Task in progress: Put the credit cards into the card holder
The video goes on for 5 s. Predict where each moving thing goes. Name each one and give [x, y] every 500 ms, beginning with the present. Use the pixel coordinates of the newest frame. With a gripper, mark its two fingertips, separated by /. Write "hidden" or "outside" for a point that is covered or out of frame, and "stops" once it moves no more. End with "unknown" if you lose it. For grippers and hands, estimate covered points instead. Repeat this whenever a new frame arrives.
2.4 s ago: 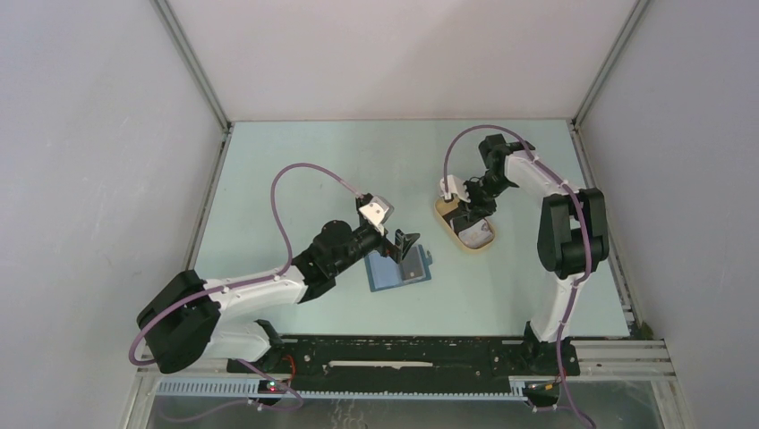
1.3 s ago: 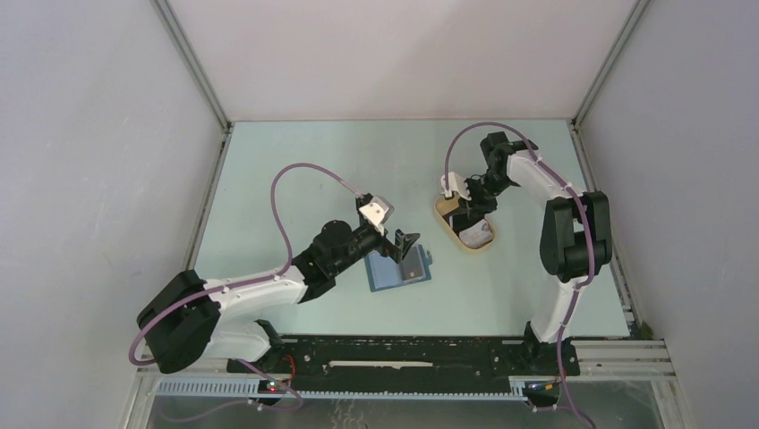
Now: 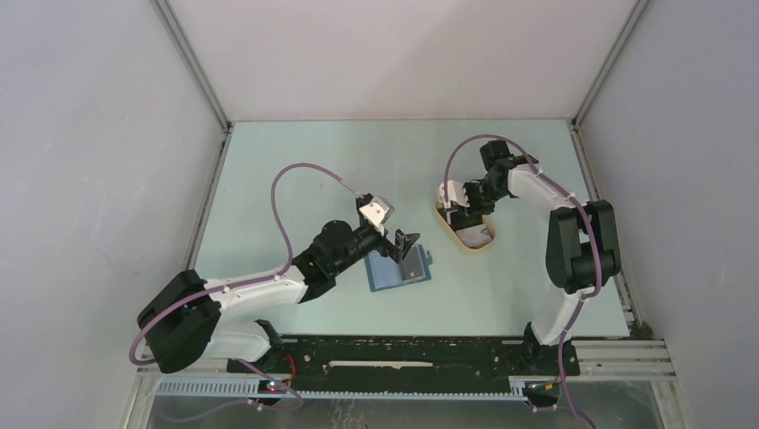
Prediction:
robot's right gripper: [467, 215]/[465, 209] [467, 214]/[466, 210] [469, 218]/[468, 215] [472, 230]/[470, 224] [471, 232]/[468, 219] [466, 213]/[466, 212] stops

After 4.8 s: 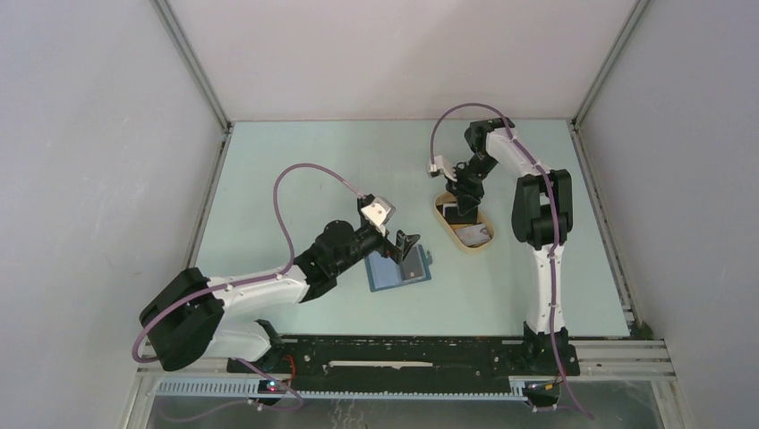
black credit card: [463, 213] [463, 213] [463, 213] [463, 213] [464, 205] [465, 200] [466, 198] [461, 203] stops

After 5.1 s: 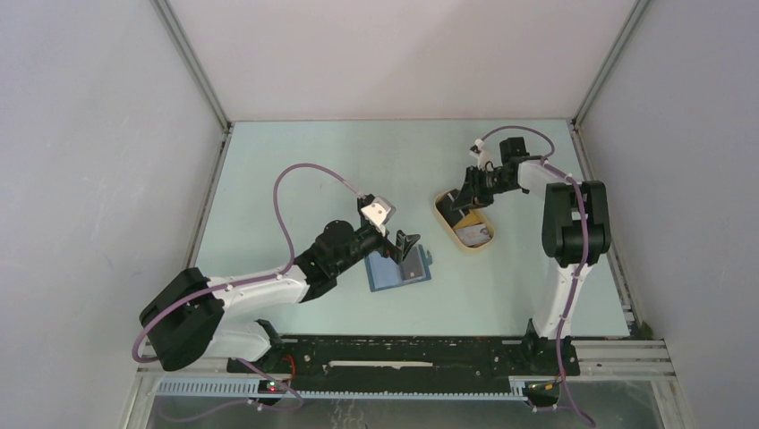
black credit card: [457, 206] [460, 205] [465, 203] [467, 203] [473, 197] [468, 202] [452, 219] [437, 236] [434, 240] [432, 239] [423, 255]
robot's left gripper: [393, 212]/[418, 234] [394, 212]/[418, 234] [393, 212]/[418, 234] [394, 212]/[418, 235] [394, 212]/[418, 234] [382, 209]/[407, 229] [393, 231]/[401, 251] [411, 233]/[418, 247] [422, 233]/[424, 238] [423, 234]/[423, 234] [404, 245]/[404, 245]
robot's right gripper: [453, 207]/[456, 208] [457, 207]/[460, 208] [462, 205]/[465, 206] [466, 206]/[466, 206] [476, 198]/[476, 198] [479, 187]/[479, 187] [455, 229]/[455, 229] [435, 242]/[435, 242] [433, 242]/[433, 242] [431, 245]/[431, 243] [435, 257]/[432, 238]

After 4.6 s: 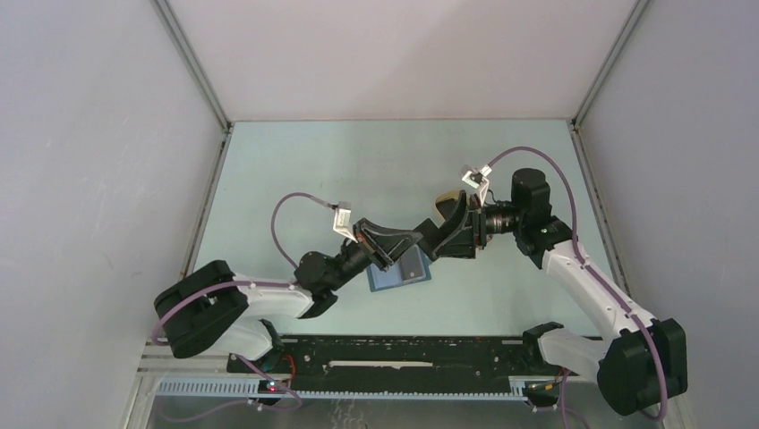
black credit card: [432, 239] [419, 261] [409, 279] [411, 283] [412, 283] [412, 283] [412, 282] [396, 272] [387, 263] stops
robot's left gripper: [420, 231]/[420, 231] [403, 256]/[403, 256] [405, 270]/[405, 270] [407, 271]/[407, 271] [405, 262]/[407, 270] [407, 262]/[408, 266] [409, 264]/[409, 264] [384, 257]/[384, 257] [380, 252]/[380, 252] stops
robot's right gripper: [432, 252]/[430, 239] [432, 259]/[430, 241] [420, 273]/[416, 259] [413, 270]/[413, 270] [416, 268]/[416, 268] [417, 267]/[417, 267] [418, 266]/[417, 265] [426, 256]/[427, 244] [415, 261]/[415, 261] [418, 265]/[418, 265] [420, 268]/[420, 268]

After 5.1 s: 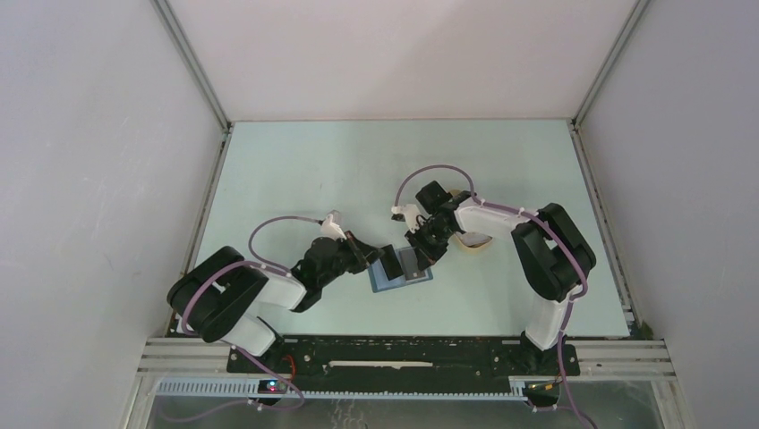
black credit card: [390, 262] [393, 261] [392, 264] [393, 264] [398, 267] [400, 267] [402, 268] [405, 269] [409, 269] [412, 269] hidden
robot's left gripper: [382, 250]/[382, 250] [385, 249]/[385, 249] [383, 253]/[383, 253] [384, 253]/[384, 253] [389, 256]/[389, 256] [392, 256]/[392, 256] [393, 259]/[393, 259] [395, 260]/[395, 260] [401, 259]/[401, 259] [405, 258]/[406, 258] [406, 258]/[407, 257]
robot's right gripper: [420, 270]/[420, 270] [420, 270]/[420, 270] [421, 270]/[421, 270] [421, 270]/[421, 270] [421, 270]/[421, 270] [421, 271]/[421, 271] [421, 271]/[421, 271] [421, 271]/[421, 271] [421, 271]/[421, 271] [418, 266]/[419, 265] [407, 284]/[407, 284]

